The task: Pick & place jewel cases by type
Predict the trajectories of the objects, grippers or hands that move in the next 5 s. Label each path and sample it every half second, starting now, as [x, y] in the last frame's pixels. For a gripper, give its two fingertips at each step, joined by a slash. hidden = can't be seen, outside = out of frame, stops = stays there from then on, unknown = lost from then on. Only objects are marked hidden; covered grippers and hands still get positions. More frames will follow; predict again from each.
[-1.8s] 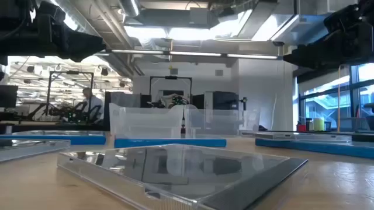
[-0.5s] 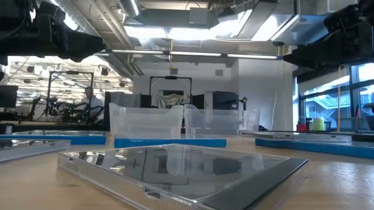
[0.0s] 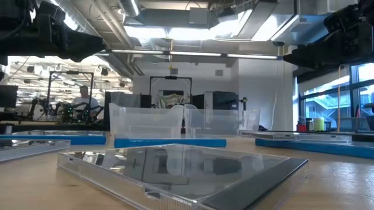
robot's left gripper: [107, 47]/[103, 42] [107, 47]/[103, 42] [107, 47]/[103, 42] [107, 47]/[103, 42] [107, 47]/[103, 42] [107, 47]/[103, 42] [107, 47]/[103, 42] [107, 47]/[103, 42] [107, 47]/[103, 41] [107, 43]/[104, 36] [130, 49]/[127, 45]
robot's right gripper: [292, 54]/[283, 59] [292, 54]/[283, 59] [292, 54]/[283, 59] [292, 54]/[283, 59] [292, 54]/[283, 59] [292, 54]/[283, 59] [291, 51]/[283, 56] [291, 29]/[283, 39] [284, 35]/[280, 47] [292, 62]/[297, 75] [290, 82]/[300, 95]

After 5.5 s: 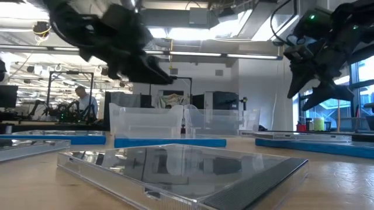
clear jewel case with black tray: [295, 136] [295, 136] [295, 136] [295, 136] [293, 136] [290, 132] [288, 127] [286, 124] [286, 122] stops
robot's left gripper: [173, 83]/[169, 83] [221, 97]/[217, 101] [241, 120]/[239, 127] [251, 127]/[249, 134] [250, 128]/[248, 135] [250, 129]/[248, 135] [249, 129]/[248, 135] [249, 129]/[247, 136] [249, 129]/[247, 136] [249, 129]/[247, 135] [247, 127]/[245, 134]
robot's right gripper: [290, 99]/[304, 110] [296, 117]/[311, 126] [295, 118]/[310, 128] [293, 126]/[307, 135] [287, 129]/[300, 139] [278, 119]/[289, 133] [275, 114]/[283, 126] [278, 117]/[283, 124] [279, 118]/[283, 124] [276, 113]/[279, 119] [277, 114]/[278, 116]

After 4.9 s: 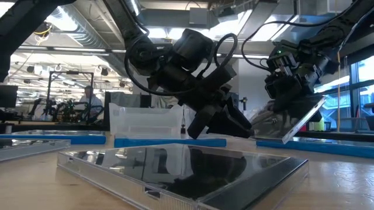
clear jewel case with black tray: [284, 121] [282, 122] [278, 122] [257, 100] [231, 82] [228, 95] [220, 104] [216, 111] [214, 116] stops
robot's left gripper: [249, 128]/[247, 135] [225, 93]/[223, 97] [192, 52]/[189, 48] [168, 59]/[165, 55] stops
robot's right gripper: [277, 113]/[278, 116] [277, 114]/[278, 117] [273, 110]/[274, 113] [259, 91]/[259, 94] [229, 62]/[228, 64] [229, 82]/[229, 83] [217, 88]/[218, 89] [213, 97]/[214, 98] [215, 105]/[216, 106] [214, 96]/[215, 97] [217, 107]/[217, 108]

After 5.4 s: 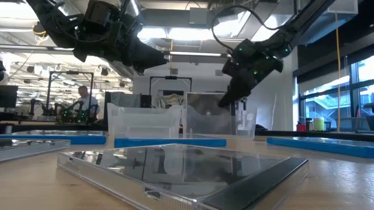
clear jewel case with black tray: [211, 114] [212, 114] [214, 114] [217, 116] [214, 116] [216, 120] [218, 125] [220, 128] stops
robot's left gripper: [167, 61]/[164, 56] [167, 61]/[164, 56] [167, 61]/[164, 56] [166, 62]/[164, 57] [166, 62]/[164, 57] [166, 62]/[164, 58] [166, 63]/[163, 59] [166, 58]/[161, 55] [187, 63]/[184, 64] [243, 87]/[241, 94] [268, 116]/[267, 126]
robot's right gripper: [219, 106]/[219, 107] [224, 108]/[223, 109] [228, 107]/[227, 109] [233, 106]/[232, 109] [228, 107]/[227, 108] [230, 110]/[229, 112] [223, 82]/[224, 87] [229, 70]/[229, 79] [257, 64]/[265, 78] [295, 82]/[310, 93] [303, 101]/[321, 108]

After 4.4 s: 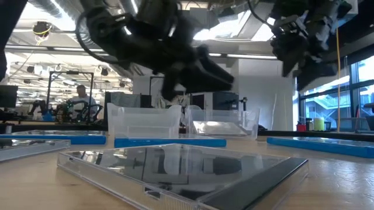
blue plastic disc case: [328, 146] [328, 146] [328, 146] [330, 146] [331, 147] [331, 147] [332, 147] [332, 147] [325, 147] [294, 146] [285, 145]
robot's left gripper: [234, 80]/[232, 86] [266, 113]/[265, 123] [269, 115]/[268, 125] [267, 119]/[267, 129] [264, 123]/[263, 133] [267, 126]/[266, 135] [264, 127]/[265, 136] [262, 127]/[264, 136] [259, 128]/[260, 136] [252, 122]/[250, 133] [247, 124]/[243, 136]
robot's right gripper: [287, 77]/[300, 90] [299, 93]/[316, 100] [313, 128]/[333, 133] [315, 140]/[337, 148] [302, 133]/[321, 145] [294, 126]/[304, 135] [300, 108]/[287, 109] [309, 126]/[291, 123] [304, 151]/[291, 144] [275, 147]/[272, 142] [269, 129]/[274, 130]

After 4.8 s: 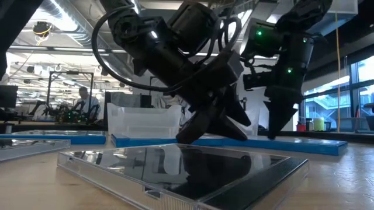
blue plastic disc case: [285, 145] [286, 145] [288, 145] [288, 145] [288, 145] [288, 144] [290, 140] [291, 136] [291, 133] [286, 130] [275, 100]
robot's left gripper: [248, 125]/[244, 136] [248, 123]/[244, 135] [252, 118]/[246, 132] [252, 121]/[242, 140] [256, 125]/[247, 145] [257, 126]/[249, 146] [262, 122]/[253, 143] [260, 127]/[256, 136] [258, 126]/[256, 132] [257, 122]/[256, 126] [255, 115]/[254, 117]
robot's right gripper: [272, 139]/[273, 136] [273, 128]/[274, 130] [263, 98]/[268, 108] [272, 99]/[280, 116] [283, 127]/[294, 139] [279, 131]/[291, 146] [279, 132]/[292, 146] [279, 132]/[292, 146] [279, 127]/[290, 142] [274, 107]/[283, 123] [270, 75]/[274, 93]

